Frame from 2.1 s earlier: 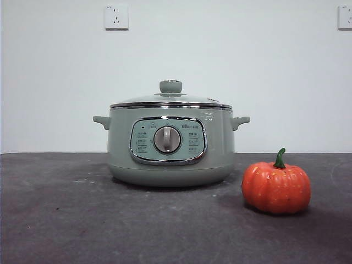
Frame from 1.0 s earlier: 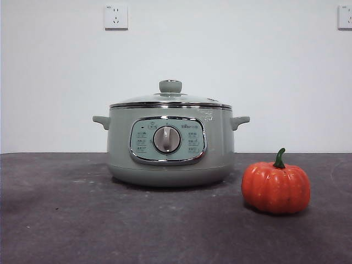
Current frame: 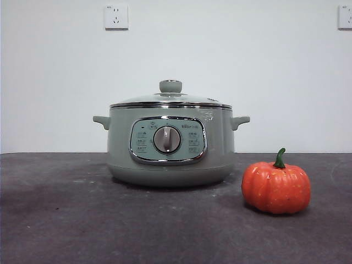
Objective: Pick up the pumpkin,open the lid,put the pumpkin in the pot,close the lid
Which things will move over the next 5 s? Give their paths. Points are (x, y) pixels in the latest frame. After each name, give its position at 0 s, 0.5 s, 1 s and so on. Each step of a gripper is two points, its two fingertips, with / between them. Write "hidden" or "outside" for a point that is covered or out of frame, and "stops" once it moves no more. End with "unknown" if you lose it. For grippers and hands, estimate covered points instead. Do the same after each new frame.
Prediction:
orange pumpkin: (276, 186) (276, 186) (276, 186) (276, 186) (276, 186) (282, 153) (298, 55) (313, 18) (314, 15) (315, 12) (315, 12)
left gripper: outside outside outside outside outside outside (58, 8)/(91, 0) (137, 57)/(169, 39) (152, 80)/(182, 70) (158, 89)/(185, 85) (160, 91)/(183, 89)
right gripper: outside outside outside (258, 147)/(314, 156) (248, 191)/(308, 187) (254, 157)/(313, 155) (268, 54)/(331, 63) (282, 9)/(346, 24) (284, 5)/(347, 20) (286, 2)/(348, 18) (287, 2)/(349, 17)

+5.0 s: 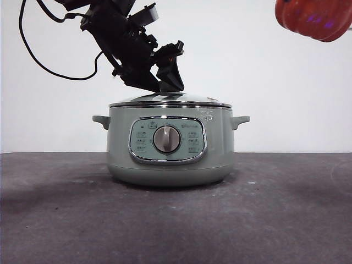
orange pumpkin: (315, 12) (307, 7) (236, 46) (197, 77) hidden hidden hidden hidden hidden hidden hidden
glass lid with green knob: (171, 97) (155, 50) (106, 0) hidden hidden hidden (108, 13) (143, 65) (164, 90) (168, 90) (169, 95)
left gripper: (160, 91)/(183, 89) (143, 36)/(168, 34) outside outside outside outside outside (134, 50)/(159, 48) (155, 81)/(177, 79) (158, 81)/(181, 79) (159, 87)/(182, 86)
right gripper: (287, 2)/(349, 17) (275, 1)/(338, 16) (211, 44)/(259, 57) (170, 99)/(209, 104) (160, 131)/(199, 135) (168, 107)/(213, 112) (212, 8)/(259, 19) outside outside outside outside

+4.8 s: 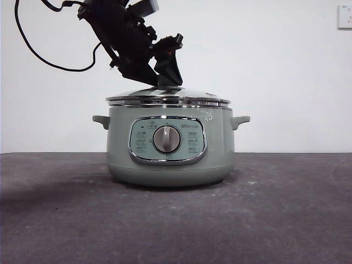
left gripper: (158, 85)/(181, 84) (161, 90)/(184, 89) (154, 86)/(187, 81) (120, 15)/(154, 0) outside outside outside outside outside outside outside

